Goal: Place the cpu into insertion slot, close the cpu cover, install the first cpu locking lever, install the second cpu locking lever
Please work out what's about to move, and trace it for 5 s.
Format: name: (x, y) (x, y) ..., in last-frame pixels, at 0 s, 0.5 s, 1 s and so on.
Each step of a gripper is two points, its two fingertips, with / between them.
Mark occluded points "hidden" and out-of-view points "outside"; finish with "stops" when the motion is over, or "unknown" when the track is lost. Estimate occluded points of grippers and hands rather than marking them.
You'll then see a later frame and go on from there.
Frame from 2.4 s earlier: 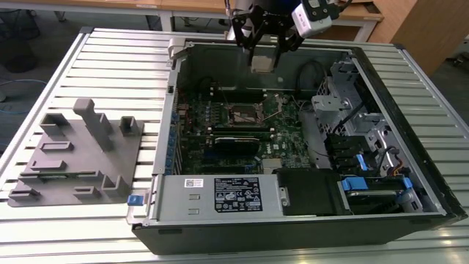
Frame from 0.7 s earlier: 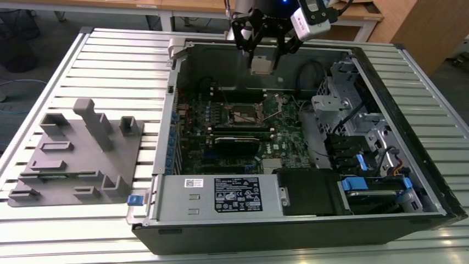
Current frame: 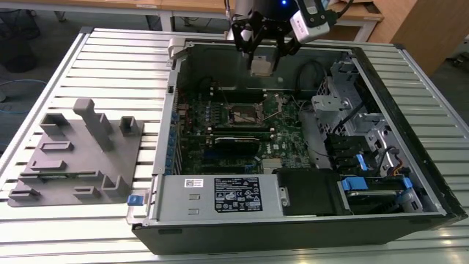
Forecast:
silver cpu: (261, 68) (260, 70) (260, 72) (260, 74) (259, 76) (258, 78) (256, 80) (255, 82) (254, 84) stops
gripper: (268, 88)/(248, 87) (267, 89)/(248, 89) (267, 92)/(248, 91) (267, 94)/(247, 94) (266, 96)/(247, 96) (265, 97)/(245, 97) (263, 98)/(244, 99) (262, 100)/(243, 101) stops

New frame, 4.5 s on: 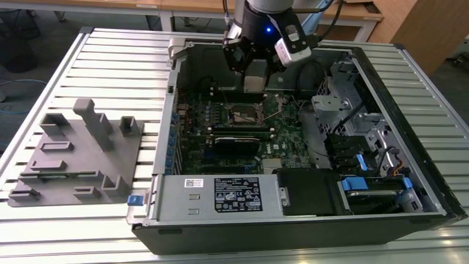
silver cpu: (254, 84) (254, 86) (253, 88) (253, 89) (253, 89) (252, 90) stops

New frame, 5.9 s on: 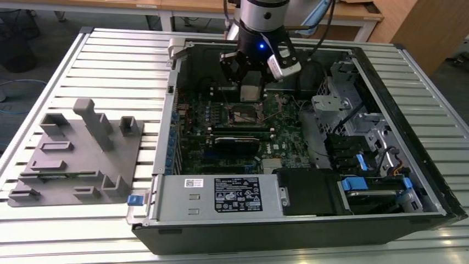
silver cpu: (250, 93) (249, 95) (249, 97) (249, 99) (249, 101) stops
gripper: (257, 112)/(239, 113) (257, 115)/(239, 116) (256, 116)/(239, 117) (256, 119)/(239, 119) (256, 121)/(238, 122) stops

